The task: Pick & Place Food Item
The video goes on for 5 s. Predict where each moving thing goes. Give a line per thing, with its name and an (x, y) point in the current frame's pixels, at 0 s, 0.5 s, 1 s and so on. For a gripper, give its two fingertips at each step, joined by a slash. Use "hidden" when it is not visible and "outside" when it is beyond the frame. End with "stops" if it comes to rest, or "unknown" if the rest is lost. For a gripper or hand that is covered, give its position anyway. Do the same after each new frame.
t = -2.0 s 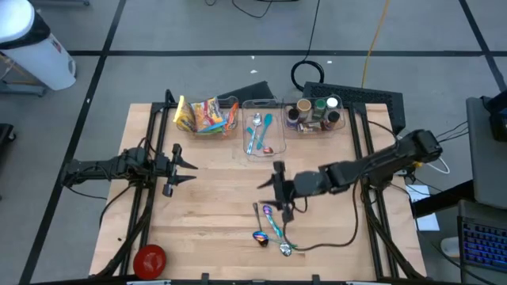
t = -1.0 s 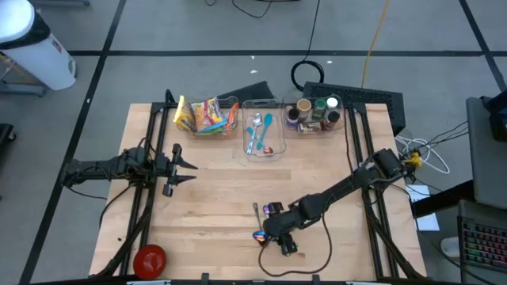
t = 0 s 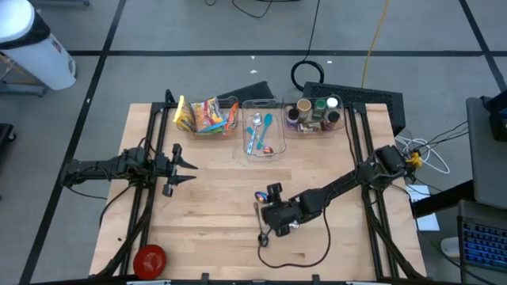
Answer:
large iridescent spoon: (272, 206) (272, 205) (273, 206) (273, 207) (273, 207) (272, 205) (270, 206) (268, 183) (268, 161) (267, 142) (267, 130)
small iridescent spoon: (274, 204) (274, 204) (274, 204) (274, 205) (274, 205) (274, 203) (280, 189) stops
spoon with blue patterned handle: (282, 213) (281, 212) (281, 213) (281, 214) (281, 215) (283, 213) (294, 188) stops
plain steel spoon: (260, 226) (260, 226) (260, 226) (260, 226) (260, 226) (260, 226) (263, 240) stops
robot's right gripper: (265, 212)/(264, 202) (260, 200)/(261, 190) (263, 214)/(263, 204) (263, 212)/(263, 202) (264, 208)/(264, 198) (263, 204)/(263, 201) (255, 206)/(255, 206) (243, 200)/(243, 200) (256, 135)/(256, 135) (261, 118)/(261, 118) (263, 121)/(264, 121)

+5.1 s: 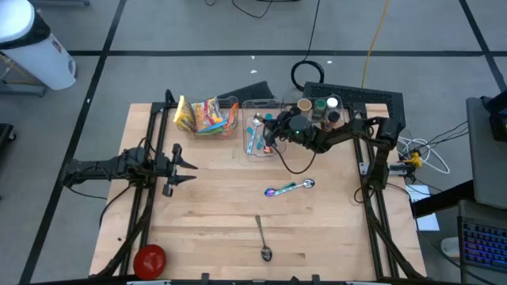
spoon with blue patterned handle: (295, 188) (295, 188) (295, 188) (295, 188) (296, 187) (297, 186) (290, 189) (283, 193) (276, 196) (268, 166) (261, 135)
robot's right gripper: (263, 121)/(264, 121) (260, 124)/(265, 118) (274, 175)/(275, 166) (294, 186)/(295, 178) (301, 190)/(301, 183) (303, 187)/(303, 187) (298, 189)/(298, 189) (285, 192)/(285, 191) (277, 197)/(277, 196) (270, 197)/(270, 196) (262, 137)/(262, 137)

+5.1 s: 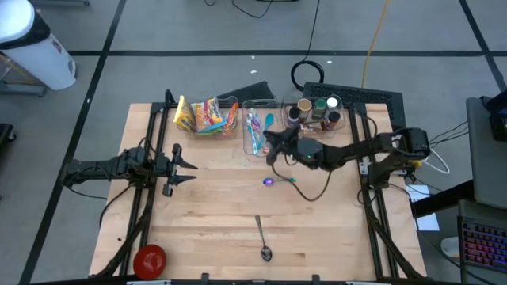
plain steel spoon: (263, 240) (263, 240) (263, 240) (263, 240) (263, 240) (263, 240) (263, 240) (265, 239) (267, 237) (267, 232) (268, 215)
robot's right gripper: (264, 133)/(264, 133) (270, 135)/(270, 135) (270, 139)/(270, 139) (269, 139)/(270, 139) (267, 140)/(270, 138) (263, 177)/(264, 170) (258, 211)/(256, 199) (262, 227)/(259, 217) (259, 225)/(256, 215) (259, 229)/(256, 220) (260, 204)/(260, 195)

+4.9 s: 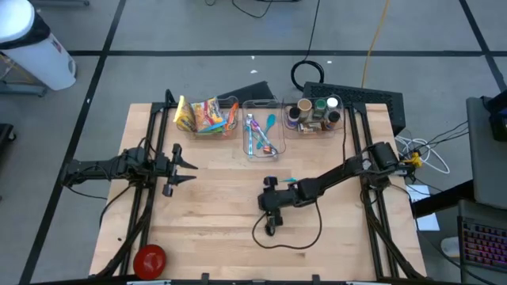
plain steel spoon: (268, 215) (267, 215) (267, 214) (266, 214) (266, 214) (266, 213) (285, 209) (285, 209) (281, 206) (276, 202) (276, 201)
robot's right gripper: (259, 209)/(258, 200) (265, 228)/(263, 219) (274, 236)/(272, 228) (277, 223)/(275, 215) (266, 211)/(265, 203) (266, 216)/(264, 208) (283, 206)/(282, 198) (288, 214)/(284, 206) (278, 212)/(276, 204) (272, 198)/(274, 190) (266, 214)/(265, 206)

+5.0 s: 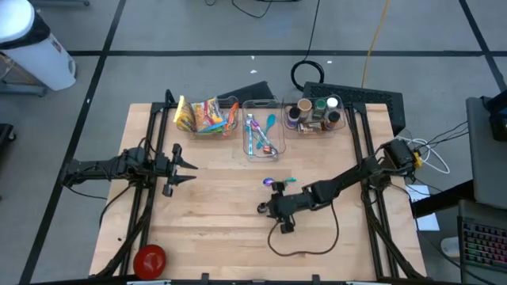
plain steel spoon: (276, 201) (274, 198) (273, 197) (270, 197) (266, 157) (272, 133) (273, 127) (272, 130) (269, 132) stops
robot's right gripper: (266, 214)/(265, 206) (262, 210)/(262, 202) (262, 205)/(262, 205) (248, 206)/(248, 206) (242, 155)/(242, 155) (261, 126)/(261, 126) (264, 117)/(264, 117) (264, 119)/(264, 119) (264, 124)/(264, 124) (264, 123)/(266, 122) (255, 144)/(258, 136)

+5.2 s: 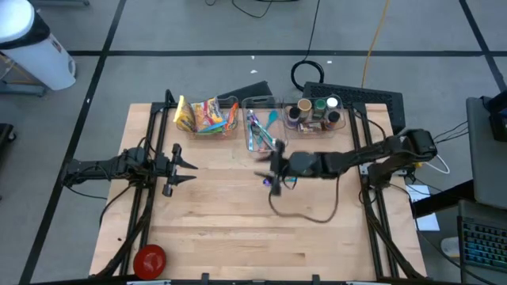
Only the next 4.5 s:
small iridescent spoon: (278, 180) (278, 180) (278, 181) (277, 182) (275, 185) (272, 188) (267, 189) (265, 177) (265, 146) (265, 133)
robot's right gripper: (253, 169)/(254, 158) (272, 186)/(272, 176) (270, 186)/(271, 178) (270, 197)/(270, 188) (270, 193)/(270, 184) (270, 193)/(270, 189) (269, 191)/(269, 191) (256, 187)/(256, 187) (258, 140)/(258, 140) (266, 129)/(266, 128)

